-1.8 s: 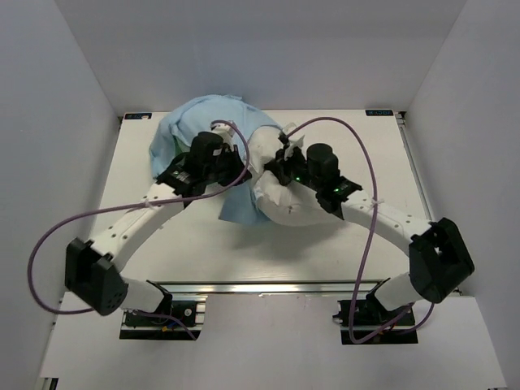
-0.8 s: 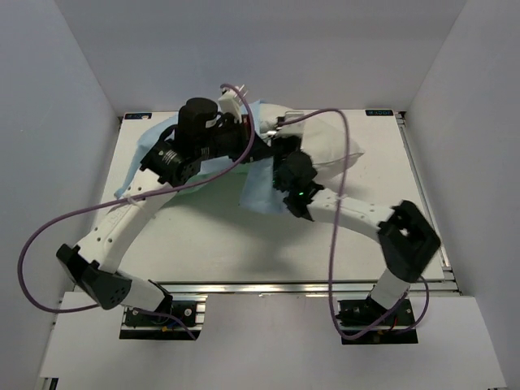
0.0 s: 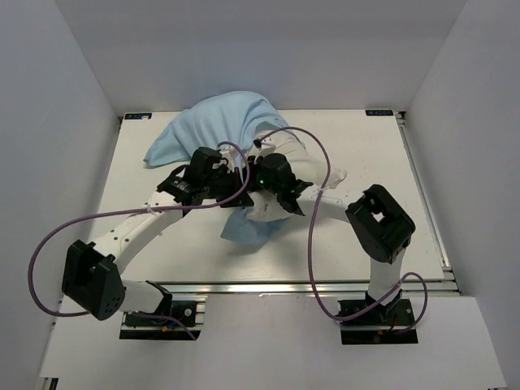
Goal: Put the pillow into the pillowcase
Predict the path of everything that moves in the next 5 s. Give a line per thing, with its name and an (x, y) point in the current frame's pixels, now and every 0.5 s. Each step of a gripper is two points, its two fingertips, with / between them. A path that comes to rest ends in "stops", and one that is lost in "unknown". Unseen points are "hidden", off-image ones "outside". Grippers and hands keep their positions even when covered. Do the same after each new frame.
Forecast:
white pillow: (258, 157) (255, 176) (255, 177) (255, 177) (255, 177) (253, 177) (249, 175) (252, 170) (253, 172) stops
blue and green pillowcase: (228, 154) (216, 164) (215, 165) (215, 165) (215, 165) (214, 164) (218, 162) (238, 158) (244, 153) stops
robot's left gripper: (255, 204)/(255, 204) (244, 203)/(265, 204) (250, 120)/(279, 126) (248, 133)/(267, 149) (235, 115)/(253, 128) (254, 128)/(254, 128) (284, 119)/(284, 119) (291, 162)/(291, 162) (276, 190)/(276, 191) (239, 203)/(269, 208) (169, 237)/(192, 222)
robot's right gripper: (238, 175)/(238, 175) (243, 187)/(260, 181) (302, 173)/(322, 173) (310, 184)/(327, 183) (310, 180)/(326, 177) (299, 176)/(312, 172) (280, 169)/(280, 169) (276, 144)/(276, 144) (270, 168)/(281, 168) (287, 202)/(309, 196) (251, 224)/(270, 205)

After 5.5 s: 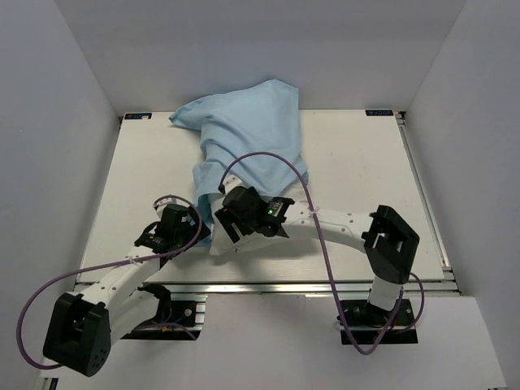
white pillow: (255, 175) (256, 170) (257, 165) (255, 162) (232, 154) (181, 153) (178, 158) (181, 164) (184, 170) (180, 168) (182, 157)
blue and green pillowcase: (244, 152) (243, 152) (243, 152) (242, 149) (222, 149) (167, 152) (171, 162) (171, 168) (171, 175) (167, 174) (175, 168)
robot's left gripper: (187, 243)/(208, 230) (188, 235)/(209, 223) (184, 224)/(206, 212) (216, 208)/(216, 208) (211, 183)/(211, 183) (214, 200)/(214, 200) (217, 209)/(233, 208) (207, 168)/(232, 168) (249, 178)/(271, 194) (239, 196)/(244, 200) (229, 146)/(229, 146)
robot's right gripper: (233, 230)/(253, 215) (247, 207)/(247, 207) (251, 189)/(251, 189) (244, 178)/(244, 178) (236, 151)/(236, 151) (234, 144)/(234, 144) (232, 186)/(249, 173) (284, 190)/(304, 186) (305, 205)/(322, 209) (309, 208)/(326, 210) (300, 206)/(316, 205)

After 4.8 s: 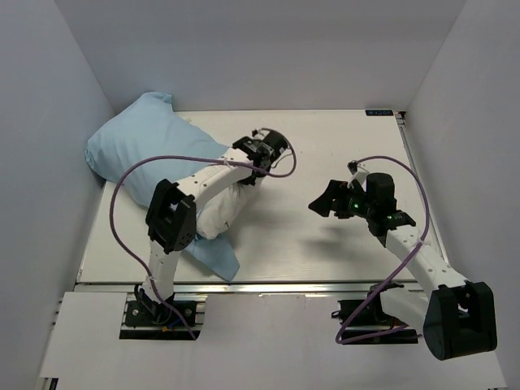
white pillow: (176, 167) (187, 151) (193, 154) (193, 154) (190, 155) (190, 159) (204, 152) (203, 151) (205, 148) (205, 146) (202, 144)
blue and green pillowcase: (164, 173) (184, 165) (188, 168) (188, 169) (187, 170) (204, 169) (227, 166) (225, 170) (226, 168) (223, 161) (220, 158)
robot's left gripper: (232, 178)/(232, 178) (211, 113)/(211, 113) (214, 120)/(214, 120) (213, 121)/(213, 121) (208, 124)/(208, 124) (224, 145)/(224, 145) (236, 151)/(236, 151) (242, 143)/(242, 143) (243, 133)/(243, 133) (241, 124)/(241, 124) (236, 120)/(236, 120)
robot's right gripper: (309, 205)/(326, 205) (277, 187)/(293, 187) (250, 174)/(263, 169) (237, 171)/(250, 166) (240, 154)/(240, 154) (316, 127)/(316, 127) (344, 136)/(344, 136) (322, 164)/(335, 165) (270, 191)/(283, 192) (259, 167)/(276, 173) (244, 161)/(257, 165)

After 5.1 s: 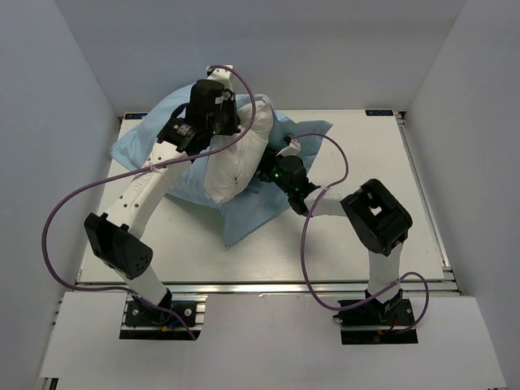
white pillow: (201, 144) (199, 143) (205, 141) (211, 149) (210, 152) (216, 153) (221, 153) (223, 152) (225, 151) (231, 152) (230, 153)
blue and green pillowcase: (219, 158) (213, 155) (224, 157) (227, 169) (215, 170) (221, 171) (228, 172) (239, 173) (239, 172) (239, 175) (241, 176)
robot's left gripper: (236, 119)/(236, 119) (231, 112)/(231, 112) (228, 112)/(228, 112) (241, 128)/(241, 128) (242, 142)/(255, 142) (243, 136)/(264, 143) (282, 176)/(282, 176) (290, 185)/(290, 185) (289, 183)/(290, 183) (278, 152)/(299, 160) (306, 151)/(323, 161)
robot's right gripper: (243, 161)/(256, 164) (237, 151)/(238, 151) (265, 173)/(265, 173) (290, 192)/(291, 192) (292, 185)/(292, 185) (295, 171)/(295, 171) (297, 172)/(297, 172) (308, 166)/(308, 166) (311, 182)/(311, 182) (327, 180)/(327, 180) (327, 181)/(327, 181)

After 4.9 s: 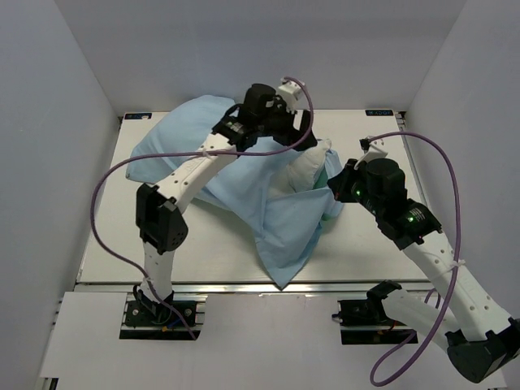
white pillow: (232, 153) (227, 154) (221, 157) (219, 165) (219, 167) (219, 167) hidden hidden hidden hidden hidden
blue and green pillowcase: (240, 176) (243, 175) (244, 175) (239, 192) (237, 197) (236, 196) (230, 184) (227, 183) (228, 182) (230, 182) (233, 183)
robot's left gripper: (298, 133)/(317, 143) (305, 176)/(305, 176) (290, 187)/(290, 187) (287, 185)/(287, 185) (284, 191)/(284, 191) (283, 190)/(283, 190) (280, 187)/(280, 187) (273, 172)/(293, 180) (231, 135)/(259, 140) (189, 149)/(216, 142) (149, 153)/(171, 141)
robot's right gripper: (330, 181)/(330, 181) (333, 178)/(333, 178) (344, 149)/(344, 149) (305, 187)/(317, 184) (318, 188)/(339, 185) (318, 185)/(318, 185) (311, 127)/(311, 127) (307, 142)/(307, 142) (308, 138)/(308, 138) (274, 120)/(291, 120) (251, 150)/(272, 136)

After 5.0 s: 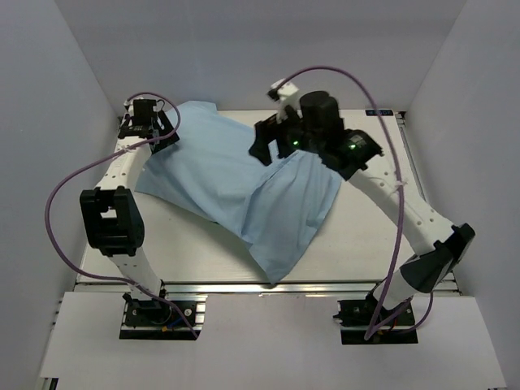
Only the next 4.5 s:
blue and green pillowcase: (233, 183) (242, 172) (260, 146) (266, 149) (269, 155) (269, 155) (268, 155) (267, 150) (256, 127) (256, 179)
robot's left gripper: (149, 153)/(171, 141) (161, 163)/(183, 150) (136, 155)/(157, 135) (136, 205)/(150, 183) (146, 208)/(162, 191) (162, 192)/(171, 187) (166, 181)/(166, 181) (158, 161)/(158, 161) (105, 40)/(105, 40) outside
robot's right gripper: (251, 151)/(272, 136) (240, 191)/(261, 181) (302, 135)/(325, 133) (302, 140)/(325, 135) (316, 153)/(341, 150) (341, 185)/(368, 190) (342, 231)/(368, 237) (355, 221)/(355, 221) (434, 110)/(434, 110) outside

